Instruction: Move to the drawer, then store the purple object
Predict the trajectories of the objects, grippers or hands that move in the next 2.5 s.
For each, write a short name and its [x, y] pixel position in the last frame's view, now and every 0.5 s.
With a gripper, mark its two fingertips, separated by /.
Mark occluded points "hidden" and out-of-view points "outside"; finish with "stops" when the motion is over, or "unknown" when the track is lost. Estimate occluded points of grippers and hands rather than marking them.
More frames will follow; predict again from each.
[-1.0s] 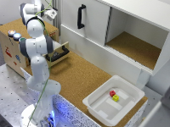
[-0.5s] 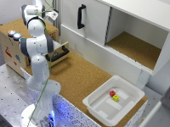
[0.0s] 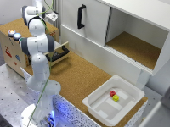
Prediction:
gripper: [42, 28]/[39, 33] [41, 28]/[37, 33] [41, 29]/[39, 31] [45, 26]/[43, 28] [50, 31]/[48, 32] [52, 39]/[49, 40]

